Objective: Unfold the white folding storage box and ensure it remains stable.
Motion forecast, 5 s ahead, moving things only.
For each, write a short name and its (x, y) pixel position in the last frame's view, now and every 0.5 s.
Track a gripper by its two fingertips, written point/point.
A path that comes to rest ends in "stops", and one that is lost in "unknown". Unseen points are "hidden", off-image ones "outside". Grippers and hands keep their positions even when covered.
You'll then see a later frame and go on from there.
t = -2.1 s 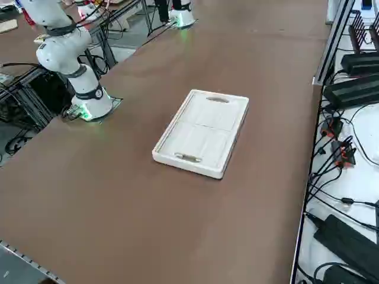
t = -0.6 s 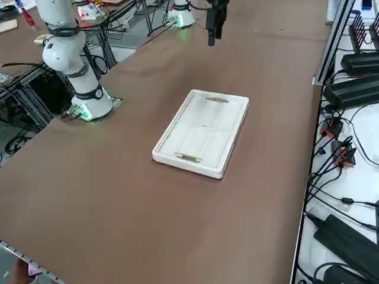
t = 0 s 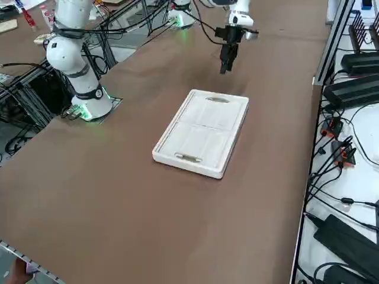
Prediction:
white folding storage box: (202, 133) (202, 133) (202, 133) (202, 133) (202, 133) (202, 133) (202, 132) (202, 131) (203, 130) (204, 127) (204, 124)
gripper: (222, 73)/(229, 70) (222, 89)/(227, 88) (220, 95)/(224, 95) (219, 95)/(222, 96) (218, 96)/(222, 97) (218, 98)/(221, 98) (219, 98)/(220, 98) (219, 97)/(220, 98) (220, 91)/(221, 92) (222, 83)/(223, 85) (223, 79)/(224, 81)

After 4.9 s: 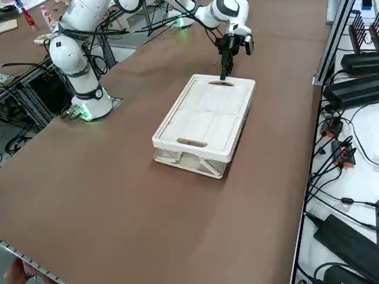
white folding storage box: (204, 125) (205, 123) (205, 121) (207, 119) (207, 117) (206, 117) (205, 116) (203, 115) stops
gripper: (223, 80)/(224, 82) (224, 76)/(225, 78) (223, 72)/(224, 75) (225, 68)/(226, 71) (226, 62)/(227, 66) (226, 61)/(226, 65) (226, 60)/(226, 65) (223, 60)/(224, 64) (221, 59)/(221, 63) stops

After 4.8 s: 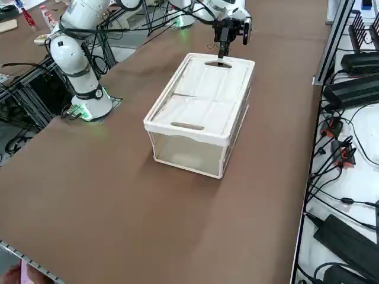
gripper: (220, 58)/(220, 63) (221, 57)/(220, 63) (221, 51)/(221, 64) (223, 47)/(223, 60) (226, 33)/(226, 44) (222, 28)/(222, 30) (223, 51)/(223, 50) (220, 72)/(221, 72) (219, 83)/(219, 82) (221, 80)/(221, 79) (227, 80)/(227, 80)

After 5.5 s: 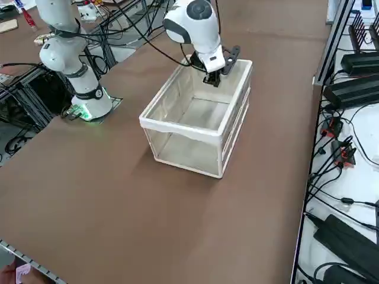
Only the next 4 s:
gripper: (218, 84)/(218, 83) (194, 107)/(194, 106) (181, 125)/(181, 125) (172, 141)/(172, 141) (172, 145)/(172, 145) (183, 119)/(184, 119) (185, 73)/(188, 70) (174, 44)/(186, 31) (167, 26)/(180, 12)

